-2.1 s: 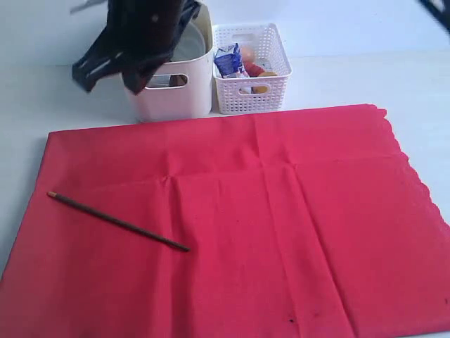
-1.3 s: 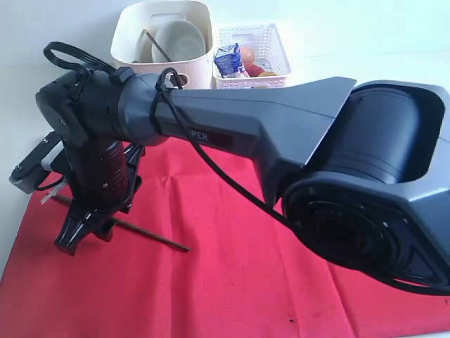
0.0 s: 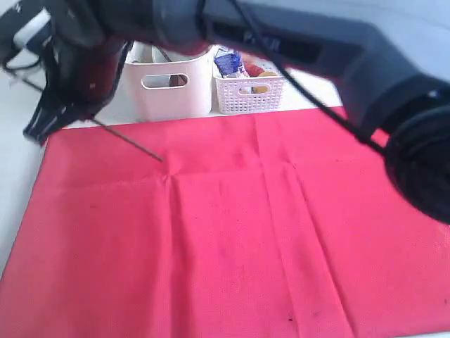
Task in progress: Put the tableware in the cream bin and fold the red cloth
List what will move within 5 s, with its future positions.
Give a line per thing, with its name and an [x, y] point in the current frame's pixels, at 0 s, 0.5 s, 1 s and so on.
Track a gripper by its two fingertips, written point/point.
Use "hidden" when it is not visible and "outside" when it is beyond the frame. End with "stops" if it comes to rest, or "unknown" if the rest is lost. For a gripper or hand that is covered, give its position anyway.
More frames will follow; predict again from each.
dark wooden chopstick: [85, 115] [152, 53] [164, 46] [162, 52] stops
robot's left gripper: outside outside outside outside outside outside outside outside [58, 146]/[77, 144] [91, 178]/[115, 178] [79, 173]/[125, 178]
robot's right gripper: [78, 117]/[81, 114] outside outside outside [286, 115]/[286, 115] [327, 183]/[327, 183] [391, 142]/[391, 142] [360, 114]/[360, 114] [346, 143]/[346, 143] [350, 150]/[351, 150] [349, 151]/[349, 151]

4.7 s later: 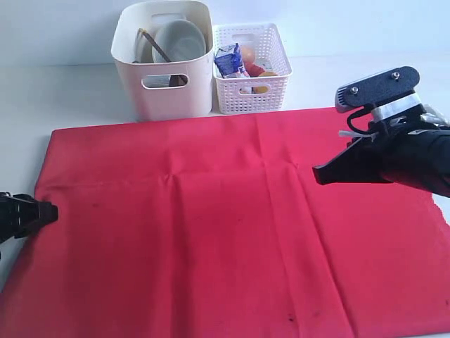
red cloth: [230, 228] [231, 228] [231, 228] [214, 227] [186, 224] [214, 218] [247, 226] [254, 228] [255, 230] stops
robot's left gripper: [101, 181]/[116, 179] [75, 168]/[122, 173] [108, 173]/[143, 180] [60, 162]/[62, 162] [81, 103]/[83, 104] [213, 99]/[215, 101] [340, 158]/[342, 160] [367, 142]/[421, 194] [388, 135]/[437, 193] [435, 121]/outside [412, 93]/[445, 137]
robot's right gripper: [350, 151]/[350, 151] [347, 153]/[348, 153] [347, 153]/[347, 153] [342, 158]/[342, 158] [290, 203]/[290, 203] [288, 155]/[288, 155] [398, 11]/[398, 11] [400, 10]/[400, 10] [397, 12]/[398, 12] [417, 4]/[417, 4] outside

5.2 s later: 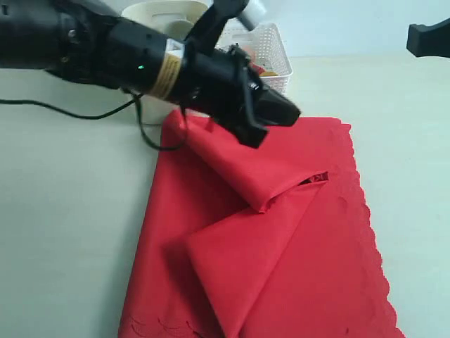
red cloth: [255, 232] [255, 232] [255, 232] [255, 232] [255, 229] [255, 229] [255, 229] [255, 229] [255, 229] [258, 229] [273, 231]
robot's left gripper: [366, 106]/[370, 111] [280, 192]/[281, 193] [346, 79]/[346, 80] [308, 162]/[308, 163] [361, 122]/[362, 122] [345, 146]/[345, 146] [275, 211]/[276, 211] [418, 314]/[418, 315] [252, 178]/[252, 179] [116, 138]/[117, 139] [102, 143]/[103, 144]
robot's right gripper: outside outside outside [443, 6]/[443, 6] [408, 39]/[409, 38] [409, 38]/[409, 38] [409, 38]/[409, 38] [416, 34]/[417, 34] [343, 57]/[344, 57] [238, 178]/[238, 178] [274, 200]/[274, 200]

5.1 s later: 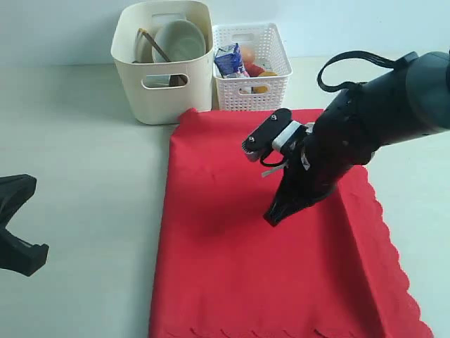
red cloth: [276, 231] [307, 232] [320, 230] [354, 224] [393, 219] [395, 191] [389, 156] [379, 132] [377, 128] [371, 123] [371, 123]
robot's left gripper: [101, 143]/[102, 144] [107, 148]/[108, 148] [108, 149]/[109, 149] [112, 152]/[112, 152] [115, 155]/[116, 155] [115, 155]/[116, 156] [119, 158]/[120, 159] [119, 158]/[120, 159] [122, 161]/[123, 162] [123, 161]/[123, 162] [97, 147]/[98, 148]
robot's right gripper: [295, 201]/[295, 200] [390, 182]/[390, 181] [290, 190]/[291, 190] [390, 178]/[390, 178] [423, 121]/[423, 121] [393, 184]/[393, 184] [377, 137]/[378, 137] [392, 92]/[392, 92] [403, 116]/[403, 116] [387, 85]/[387, 85] outside

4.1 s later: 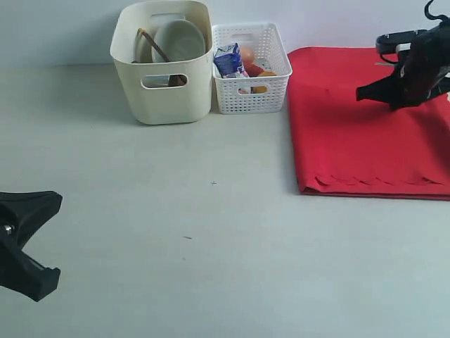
robot's left gripper: [122, 161]/[123, 162] [122, 159]/[122, 160] [78, 133]/[78, 133] [59, 115]/[60, 116] [21, 102]/[22, 103] outside outside outside outside outside outside
robot's right gripper: [394, 106]/[394, 106] [394, 64]/[394, 64] outside [421, 8]/[421, 8] stops

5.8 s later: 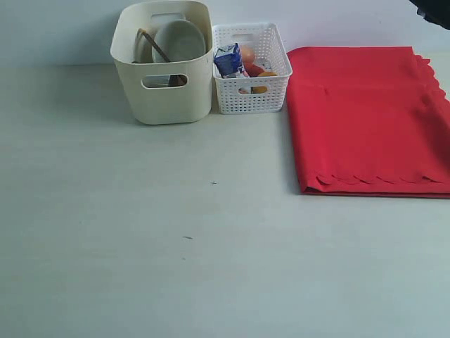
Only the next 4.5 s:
robot's right gripper: [421, 7]/[421, 7] [421, 7]/[421, 7] [422, 14]/[422, 14] outside outside outside outside outside outside outside

